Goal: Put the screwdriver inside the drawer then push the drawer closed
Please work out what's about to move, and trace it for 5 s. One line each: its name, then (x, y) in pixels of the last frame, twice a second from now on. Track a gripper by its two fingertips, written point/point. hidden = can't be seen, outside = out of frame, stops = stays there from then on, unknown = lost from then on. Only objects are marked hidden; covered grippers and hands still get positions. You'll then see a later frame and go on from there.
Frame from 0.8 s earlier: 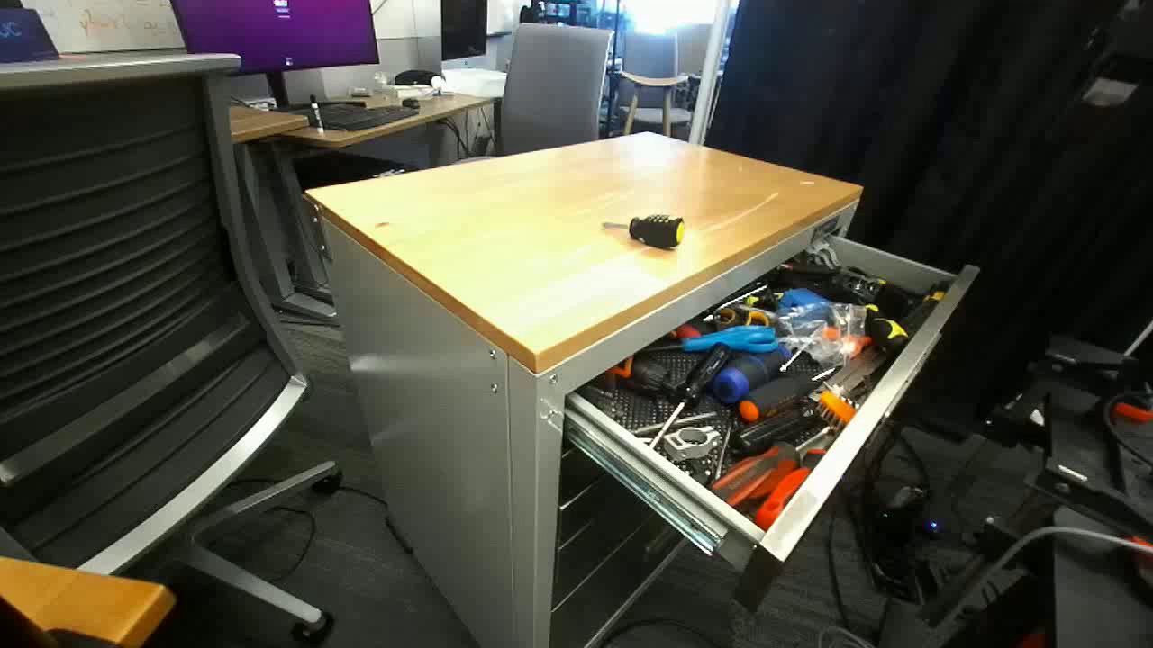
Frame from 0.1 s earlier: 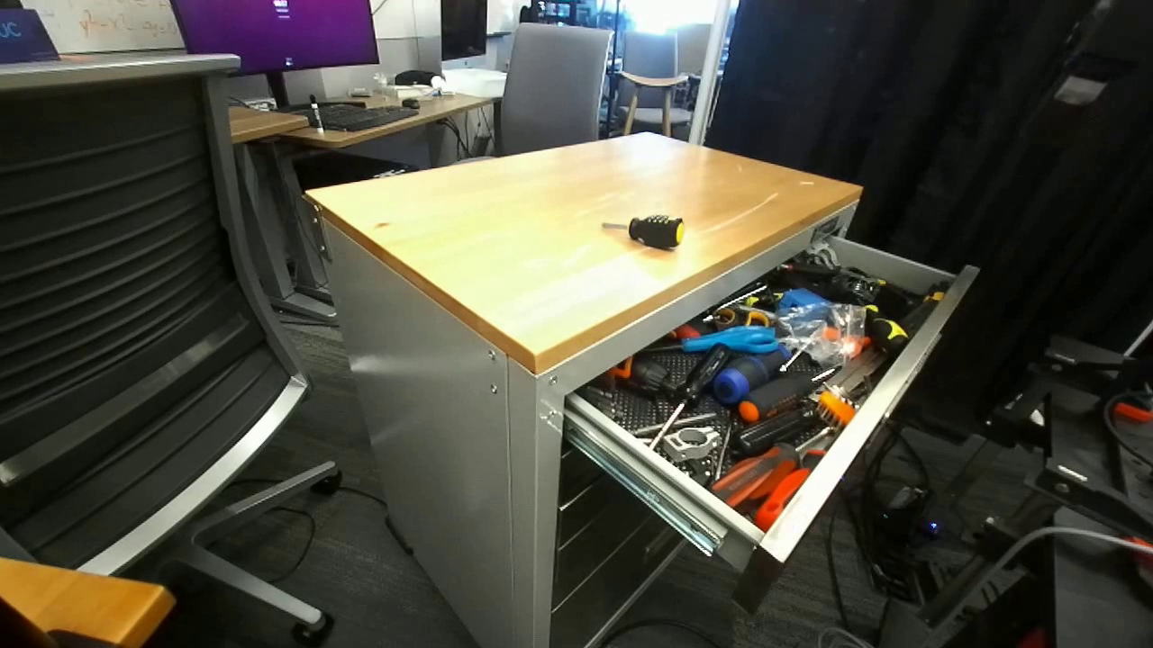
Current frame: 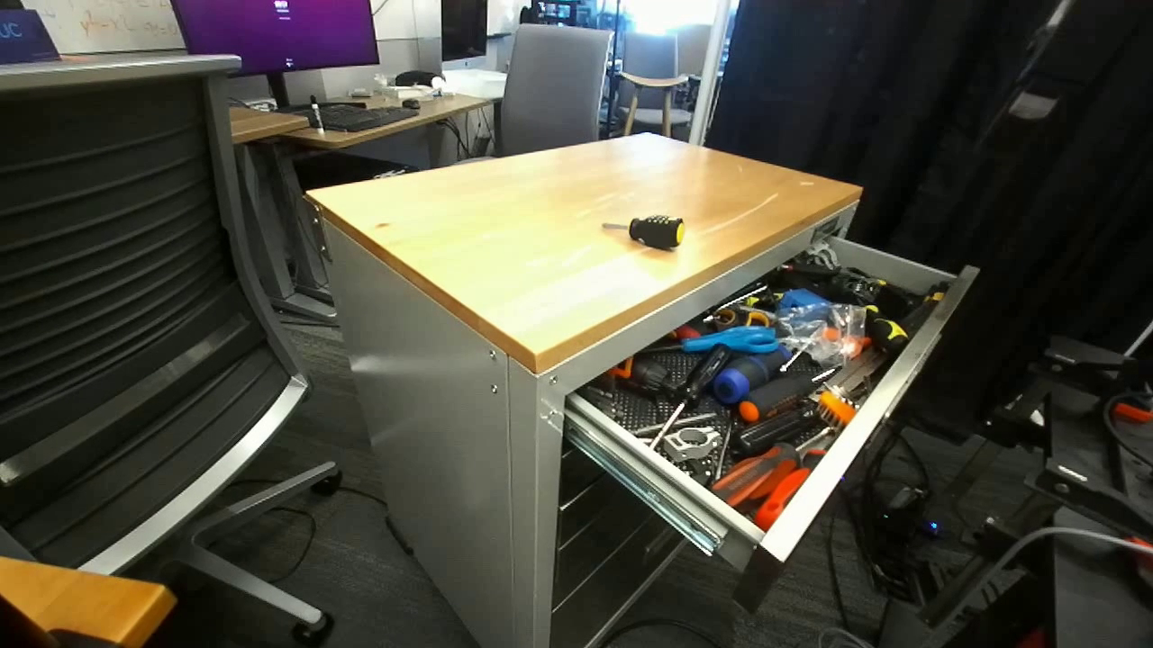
stubby black and yellow screwdriver: (650, 230) (650, 230) (650, 230) (645, 229) (646, 230) (657, 228) (729, 245) (848, 294) (834, 384) (831, 396) (831, 396)
gripper: (1007, 119)/(994, 153) (822, 150)/(785, 191) (681, 210)/(631, 238) (652, 195)/(597, 220) (666, 219)/(615, 247) (663, 228)/(642, 242) (733, 239)/(715, 255) (859, 293)/(842, 315) (888, 284)/(849, 336) (992, 374)/(968, 446) (1001, 445)/(1001, 483)

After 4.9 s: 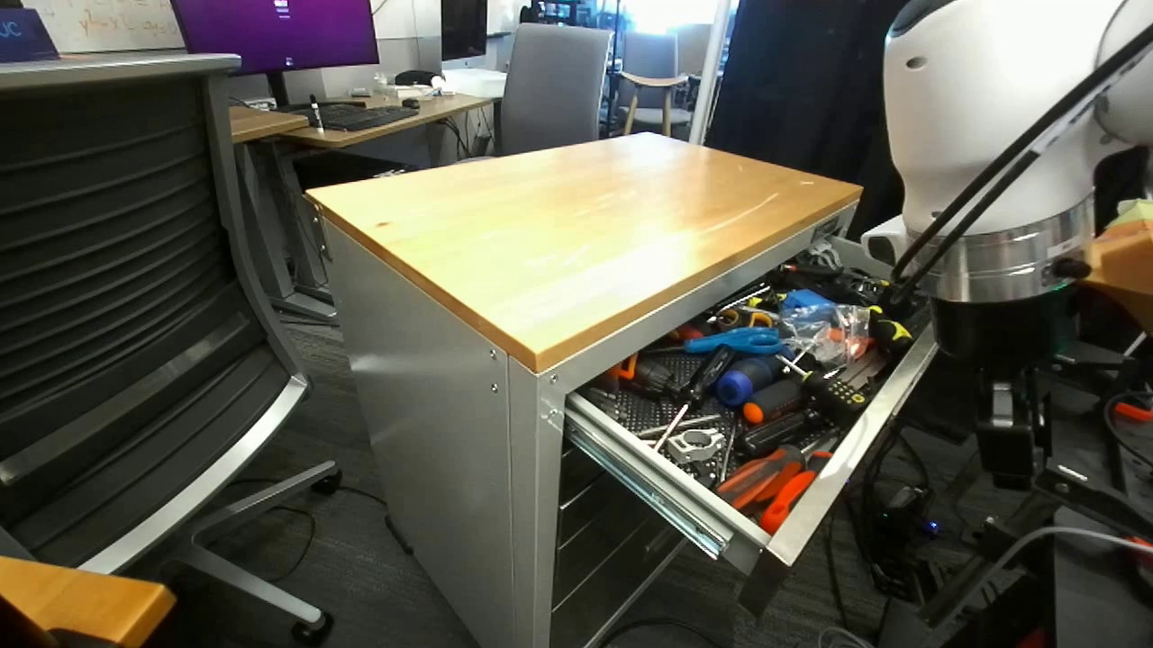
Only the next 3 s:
metal tool drawer: (778, 389) (746, 383) (713, 378) (691, 373) (688, 369) stops
gripper: (1015, 436)/(1014, 486) (907, 433)/(906, 437) (800, 372)/(799, 377) (727, 346)/(725, 351) (684, 331)/(682, 335) (691, 315)/(681, 335) (758, 222)/(740, 283)

